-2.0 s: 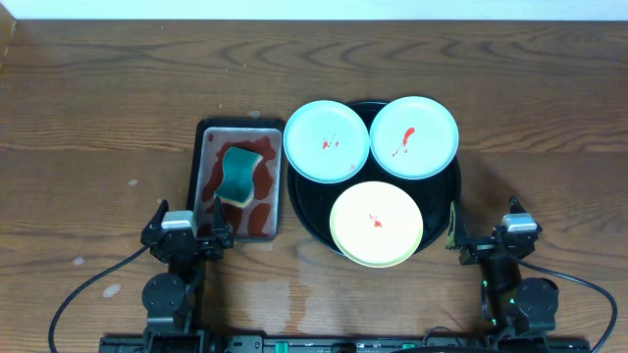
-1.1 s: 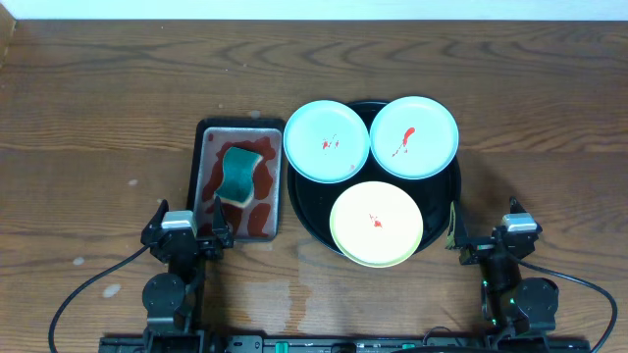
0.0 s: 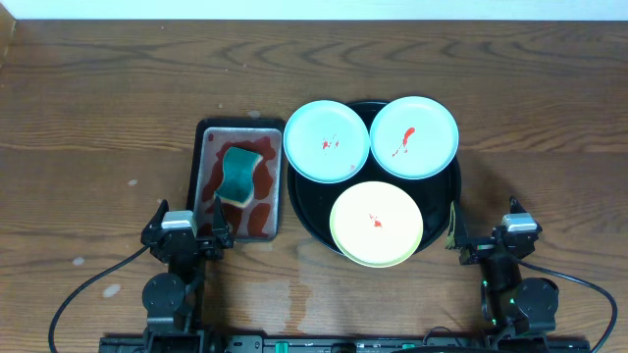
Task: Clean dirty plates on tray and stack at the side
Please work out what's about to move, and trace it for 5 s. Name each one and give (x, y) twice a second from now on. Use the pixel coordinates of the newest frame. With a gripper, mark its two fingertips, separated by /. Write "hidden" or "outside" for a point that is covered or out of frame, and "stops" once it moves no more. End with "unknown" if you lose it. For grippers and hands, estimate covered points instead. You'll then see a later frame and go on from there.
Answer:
robot's left gripper: (168, 202)/(217, 200) (169, 202)/(217, 200) (170, 203)/(218, 199) (164, 196)/(214, 191) (160, 195)/(211, 189) (169, 189)/(219, 184) (193, 174)/(238, 171) (222, 175)/(262, 178) (228, 177)/(254, 180) (238, 180)/(241, 180) (238, 181)/(241, 181)
robot's right gripper: (456, 203)/(509, 199) (455, 203)/(509, 199) (452, 205)/(504, 201) (456, 181)/(511, 173) (454, 174)/(511, 162) (439, 184)/(489, 174) (402, 204)/(444, 194) (395, 208)/(436, 202) stops

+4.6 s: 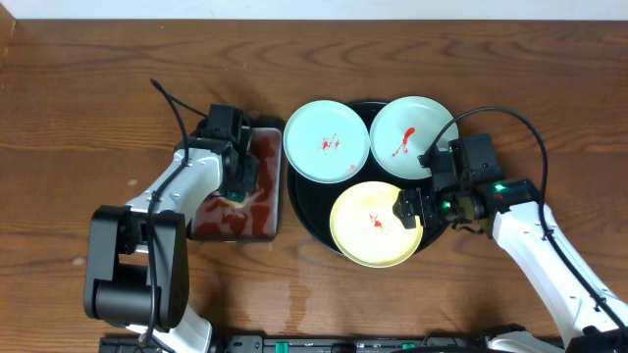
green and yellow sponge: (234, 177) (233, 174) (231, 171) (230, 168) (235, 162) (240, 157) (244, 147) (239, 137) (238, 151) (262, 168) (315, 187)
robot's left gripper: (238, 180)/(241, 180) (238, 182)/(241, 182) (227, 163)/(230, 163) (225, 168)/(228, 167) (235, 162)/(238, 161) (242, 158)/(245, 157) (246, 147)/(249, 146) (240, 136)/(243, 135) (238, 153)/(241, 152) (251, 167)/(254, 167) (334, 181)/(337, 181)
robot's right gripper: (396, 209)/(436, 203) (396, 211)/(437, 205) (404, 209)/(433, 206) (402, 210)/(426, 209) (406, 214)/(413, 214) (407, 214)/(407, 214) stops

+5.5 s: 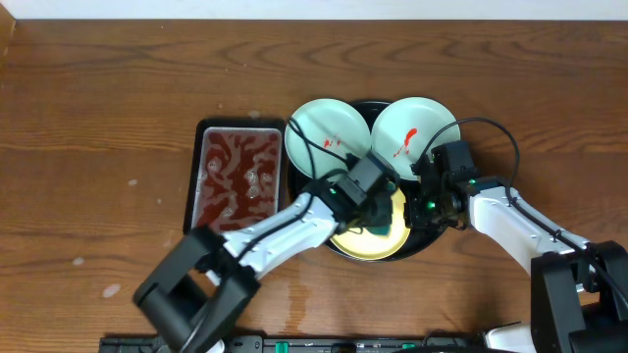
green and yellow sponge: (378, 210) (355, 212) (372, 193) (377, 204) (359, 201) (355, 204) (351, 206) (276, 186) (217, 171) (225, 177) (232, 187)
robot's left gripper: (383, 212)/(386, 212) (351, 215)/(354, 215) (372, 192)/(375, 192) (373, 206)/(376, 206) (358, 189)/(361, 189) (368, 198)/(371, 198) (350, 205)/(352, 206) (289, 173)/(292, 173) (206, 164)/(210, 163) (221, 175)/(224, 175) (218, 188)/(246, 186)

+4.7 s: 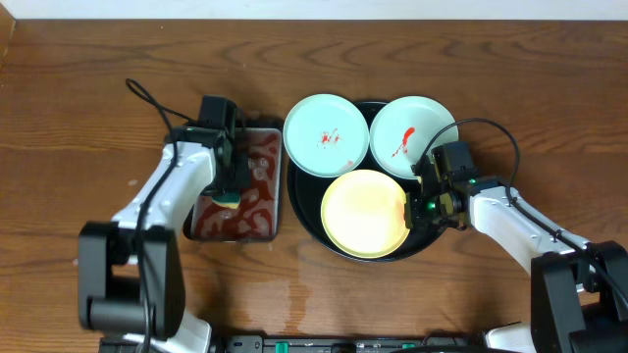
yellow plate: (365, 214) (367, 214) (385, 203) (396, 196) (407, 180) (415, 164) (423, 154) (466, 157) (502, 173) (516, 191) (517, 194)
robot's left gripper: (227, 182)/(230, 182) (216, 185)/(247, 183) (206, 177)/(244, 170) stops
robot's right gripper: (408, 218)/(408, 218) (410, 221)/(410, 221) (431, 199)/(431, 199) (438, 185)/(438, 185) (442, 165)/(442, 165) (449, 160)/(449, 160) (455, 156)/(455, 156) (511, 175)/(511, 175) (550, 202)/(550, 202) (551, 223)/(551, 223) (547, 217)/(557, 229)

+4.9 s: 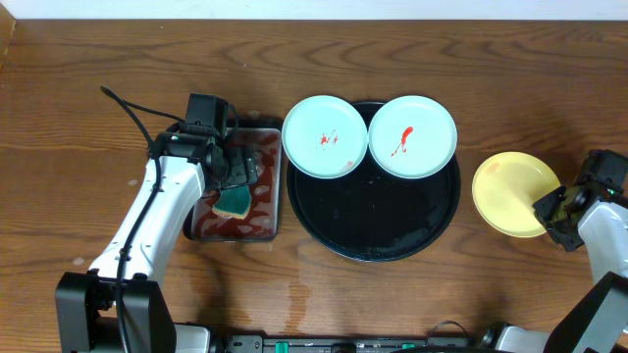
light blue plate with red streak: (412, 137) (412, 137) (412, 137) (412, 137) (411, 137) (407, 137) (396, 141) (395, 147) (394, 150) (389, 156) (387, 177)
robot's left gripper: (206, 180)/(248, 172) (206, 180)/(248, 172) (204, 166)/(246, 158) (204, 166)/(247, 158) (200, 160)/(244, 152) (200, 162)/(244, 153) (200, 163)/(244, 154) (200, 166)/(244, 157) stops
robot's right gripper: (549, 220)/(555, 227) (538, 188)/(555, 206) (458, 167)/(486, 170) (419, 150)/(466, 146) (418, 136)/(457, 135) (435, 149)/(447, 151) (453, 150)/(453, 150) (440, 173)/(456, 176) (433, 159)/(448, 165) (428, 170)/(428, 170) (430, 200)/(430, 200)

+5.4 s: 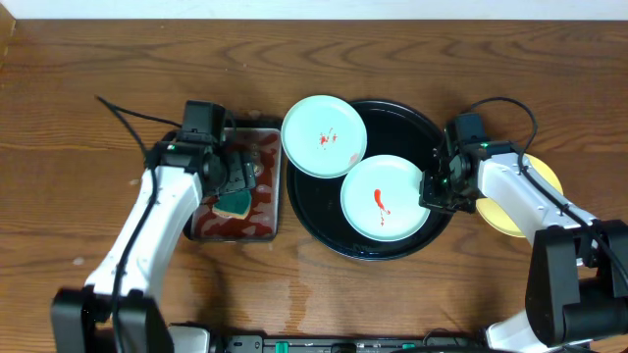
green and yellow sponge: (234, 190) (234, 190) (235, 190) (237, 183) (237, 169) (242, 173) (254, 187) (263, 191) (265, 193) (264, 181) (255, 154)
robot's left gripper: (205, 185)/(247, 177) (223, 195)/(244, 191) (235, 193)/(237, 193) (237, 179)/(239, 178) (234, 166)/(236, 166) (242, 175)/(244, 174) (256, 188)/(258, 188) (265, 191)/(267, 191) (271, 196)/(273, 195) (267, 190)/(269, 190) (255, 149)/(258, 148)

